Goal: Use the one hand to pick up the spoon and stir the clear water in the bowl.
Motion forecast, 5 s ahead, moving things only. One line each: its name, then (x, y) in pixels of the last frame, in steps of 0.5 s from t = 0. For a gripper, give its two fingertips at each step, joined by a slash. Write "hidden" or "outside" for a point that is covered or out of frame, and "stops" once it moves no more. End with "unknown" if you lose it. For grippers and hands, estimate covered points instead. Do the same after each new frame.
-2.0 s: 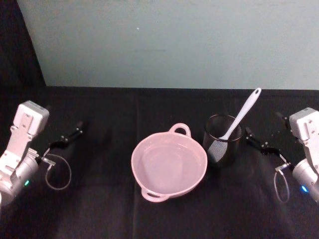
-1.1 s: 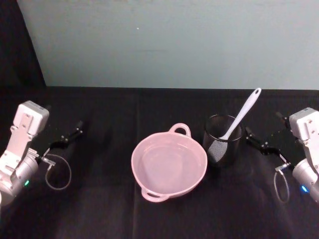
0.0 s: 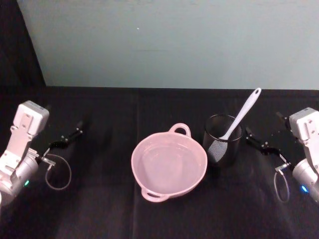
white silicone spatula spoon: (234, 126) (234, 126) (234, 126) (234, 126) (234, 126) (234, 126) (234, 126) (234, 126) (234, 126) (234, 125) (233, 114)
robot's right gripper: (249, 132)/(277, 117) (249, 132)/(277, 117) (249, 132)/(277, 117) (249, 132)/(277, 117) (252, 132)/(281, 118) (253, 130)/(281, 123) (241, 110)/(258, 113) (236, 101)/(249, 105) (237, 96)/(244, 98) (241, 96)/(244, 96) (237, 86)/(240, 85)

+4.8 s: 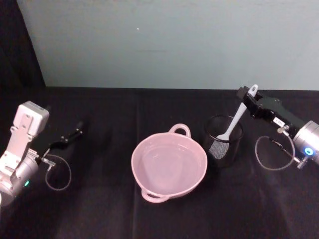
white silicone spatula spoon: (233, 123) (232, 100) (233, 94) (233, 89) (220, 90) (188, 117) (168, 130) (159, 136) (179, 130) (175, 136) (164, 135)
robot's right gripper: (240, 92)/(243, 92) (232, 69)/(235, 67) (229, 57)/(232, 55) (229, 58)/(232, 55) (219, 59)/(223, 56) (178, 88)/(181, 85) (159, 114)/(161, 111) (148, 109)/(151, 106) (176, 98)/(179, 96) (170, 113)/(173, 110) (151, 112)/(153, 109)

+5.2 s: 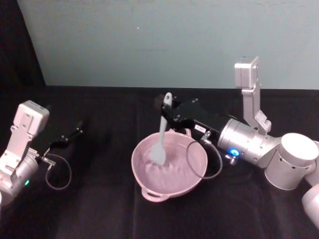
white silicone spatula spoon: (162, 130) (183, 125) (176, 127) (163, 129) (171, 125) (176, 130) (166, 138) (175, 131) (184, 125) (165, 144) (148, 142)
robot's right gripper: (157, 104)/(159, 101) (182, 97)/(185, 95) (165, 114)/(168, 111) (144, 112)/(147, 109) (171, 95)/(174, 93) (174, 104)/(177, 102) (142, 116)/(145, 113) (157, 98)/(159, 96) (178, 100)/(181, 97) (155, 120)/(158, 117) (135, 116)/(138, 113)

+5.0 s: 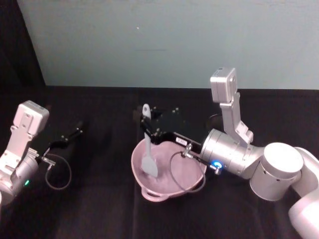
white silicone spatula spoon: (148, 142) (169, 128) (180, 131) (156, 143) (163, 130) (181, 127) (172, 138) (154, 144) (157, 144) (160, 145) (167, 138)
robot's right gripper: (135, 116)/(138, 113) (166, 99)/(169, 97) (173, 107)/(176, 105) (148, 116)/(151, 114) (157, 103)/(159, 101) (178, 101)/(181, 99) (162, 118)/(165, 116) (143, 115)/(146, 113) (168, 97)/(171, 94) (176, 105)/(179, 103) (151, 119)/(154, 116)

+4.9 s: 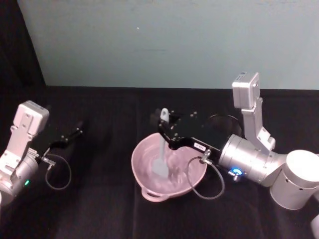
white silicone spatula spoon: (162, 145) (187, 110) (214, 86) (232, 90) (230, 109) (229, 116) (229, 122) (231, 124) stops
robot's right gripper: (153, 120)/(155, 117) (165, 87)/(168, 84) (222, 45)/(226, 43) (231, 59)/(234, 58) (232, 79)/(234, 78) (231, 86)/(234, 86) (233, 91)/(235, 91) (233, 96)/(240, 96) (236, 102)/(254, 102) (254, 116)/(279, 110) (255, 112)/(283, 104)

